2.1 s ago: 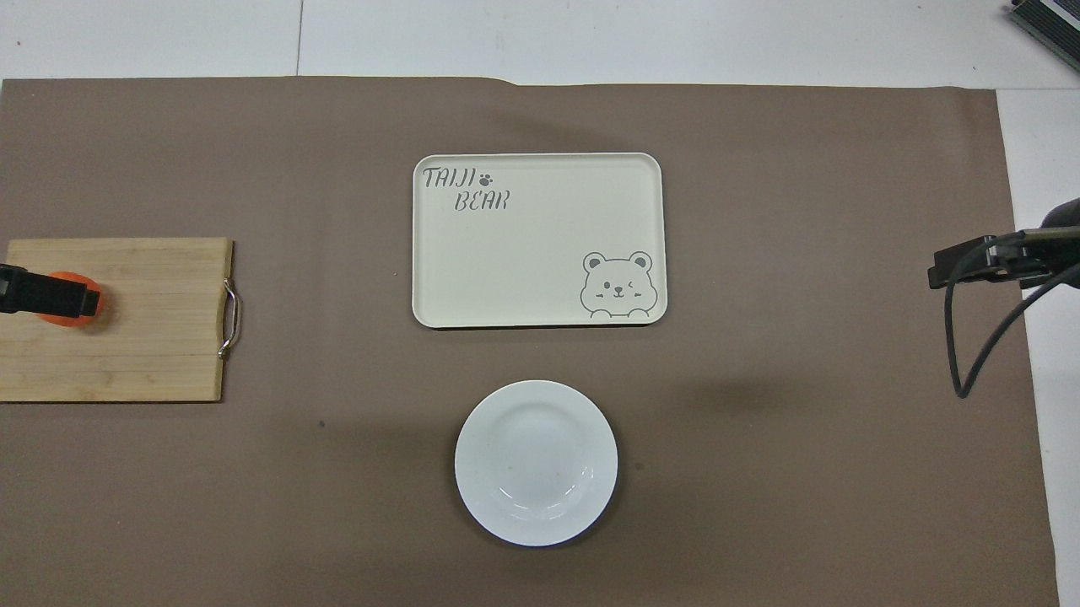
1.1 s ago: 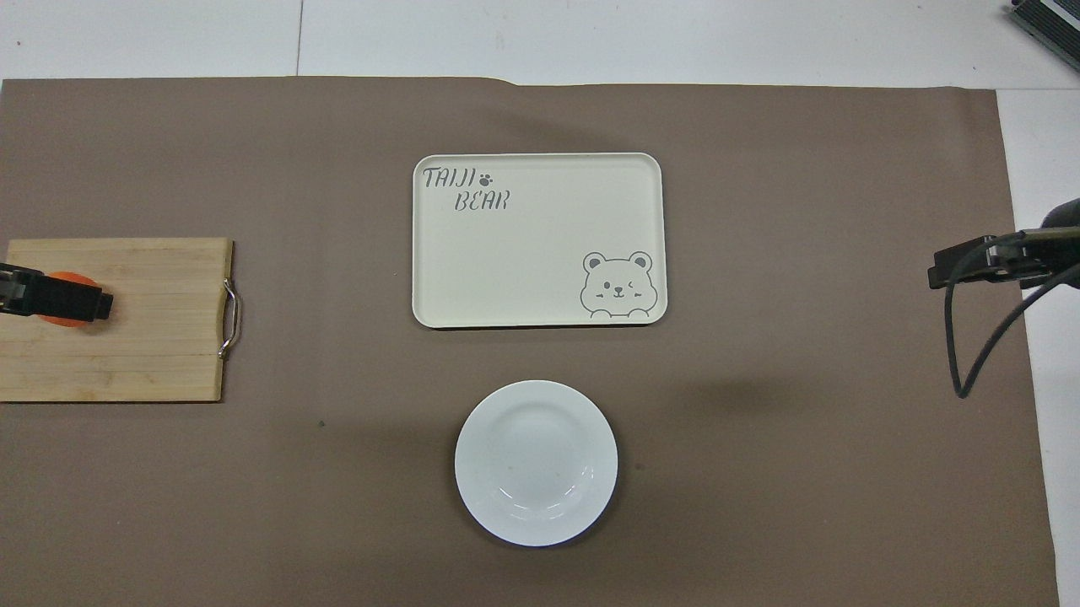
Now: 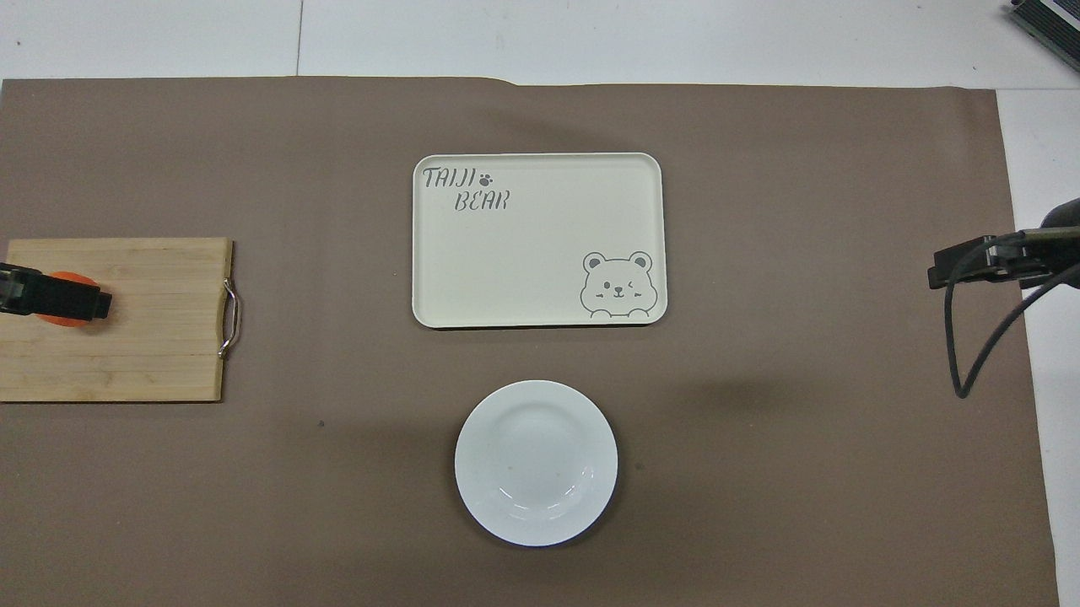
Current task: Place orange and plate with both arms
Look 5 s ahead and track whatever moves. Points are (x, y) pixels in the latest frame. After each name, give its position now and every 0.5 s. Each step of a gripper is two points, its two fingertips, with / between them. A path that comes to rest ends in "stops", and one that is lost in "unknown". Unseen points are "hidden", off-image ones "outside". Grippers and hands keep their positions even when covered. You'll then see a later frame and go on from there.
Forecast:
orange: (67, 300) (67, 300) (67, 300) (67, 300) (68, 300) (69, 299) (74, 291) (124, 287) hidden hidden (543, 481)
robot's left gripper: (96, 303)/outside (95, 304)/outside (81, 293)/outside (66, 277)/outside (67, 270)/outside (87, 293)/(21, 298) (92, 295)/(39, 299) (135, 279)/(79, 277) (301, 321)/(243, 314) (509, 411)/(454, 403) (574, 490)/(523, 479)

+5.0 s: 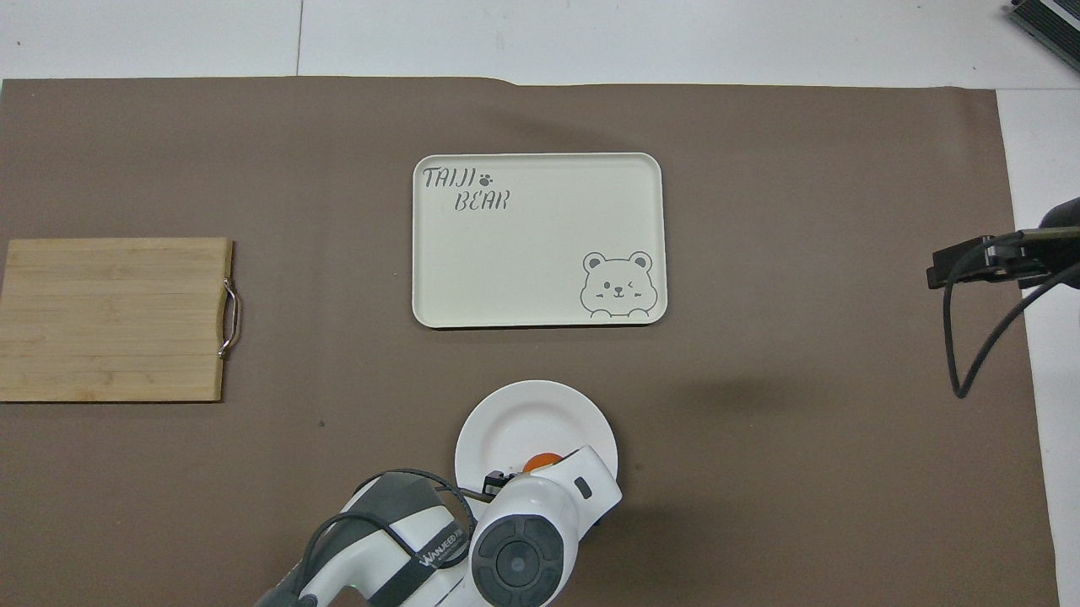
orange: (543, 481) hidden (537, 491) (537, 491) (537, 491) (537, 491) (537, 491) (535, 491) (528, 492) (512, 486) (512, 456)
white round plate: (537, 462) (537, 462) (537, 462) (537, 462) (537, 462) (537, 462) (537, 462) (535, 462) (527, 463) (515, 464) (521, 446)
robot's left gripper: (575, 490)/(524, 479) (573, 488)/(514, 476) (547, 401)/(480, 396) (376, 300)/(297, 289) (183, 259)/(88, 239) (114, 278)/(16, 255) (105, 288)/(8, 266) stops
robot's right gripper: (1020, 277)/(935, 278) (1018, 275)/(933, 276) (935, 297)/(856, 306) (857, 356)/(787, 368) (747, 399)/(686, 405) (668, 424)/(618, 421) (620, 441)/(581, 438) (614, 452)/(573, 450) (602, 459)/(563, 455) (571, 462)/(566, 462) (579, 457)/(576, 457)

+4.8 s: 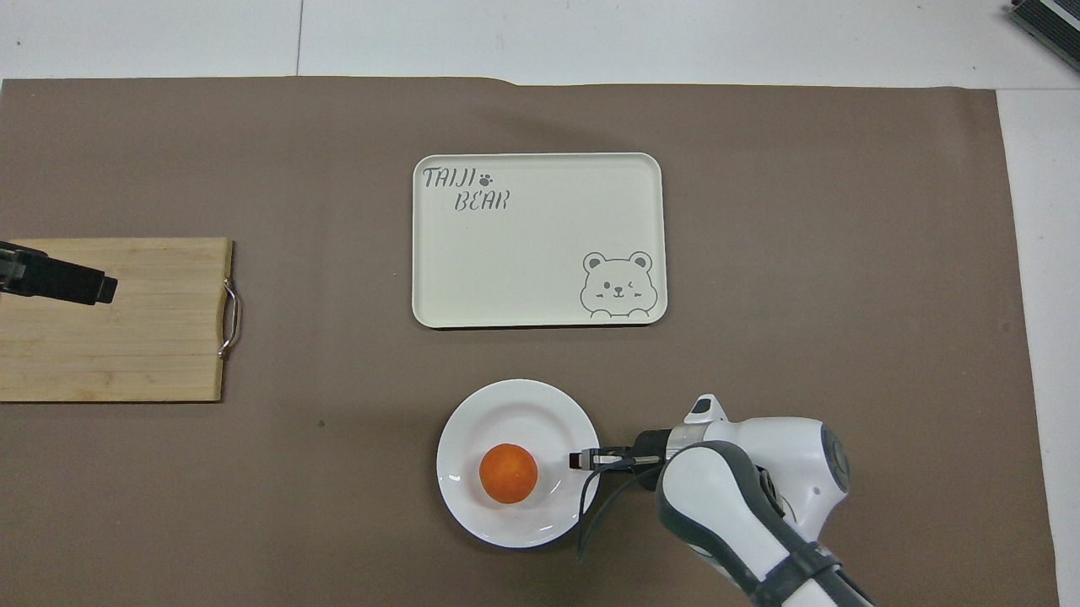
orange: (508, 474) (520, 423) (531, 355) (531, 260) (520, 220) (521, 207) stops
white round plate: (518, 462) (526, 416) (536, 352) (544, 265) (544, 232) (547, 221) stops
robot's right gripper: (575, 461)/(572, 461) (582, 433)/(579, 433) (599, 360)/(596, 360) (602, 269)/(599, 268) (598, 249)/(595, 247) (618, 229)/(594, 215) (684, 211)/(637, 203) (819, 208)/(761, 215) (935, 222)/(868, 231) (1018, 240)/(938, 242) (1066, 270)/(975, 273)

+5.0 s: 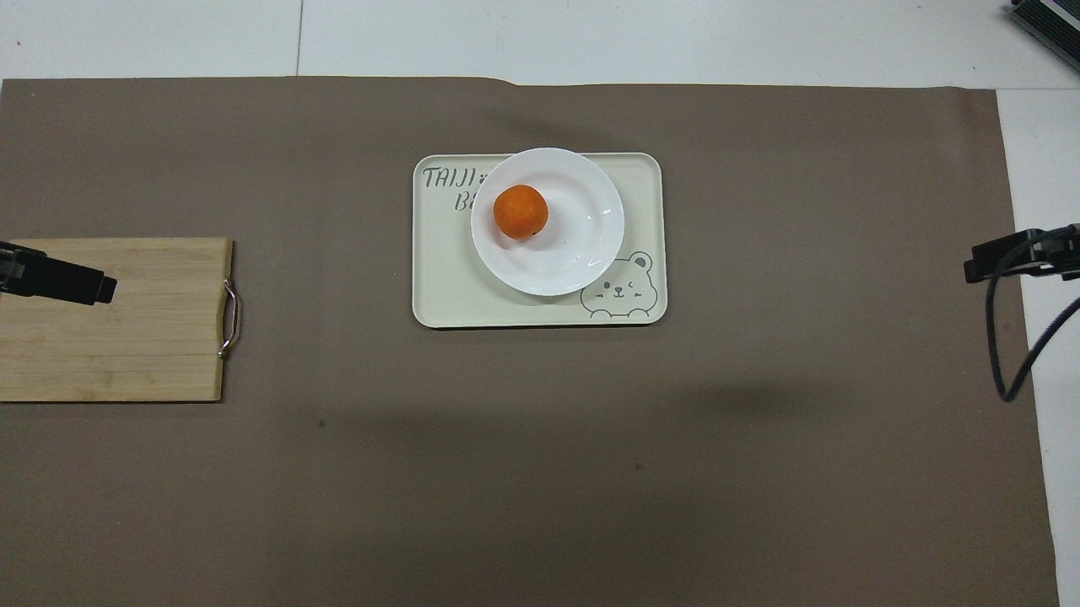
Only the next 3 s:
robot's right gripper: (1065, 269)/(975, 272) (1075, 281)/(980, 289) outside/(1008, 287) outside/(988, 299) (1075, 291)/(982, 302) stops

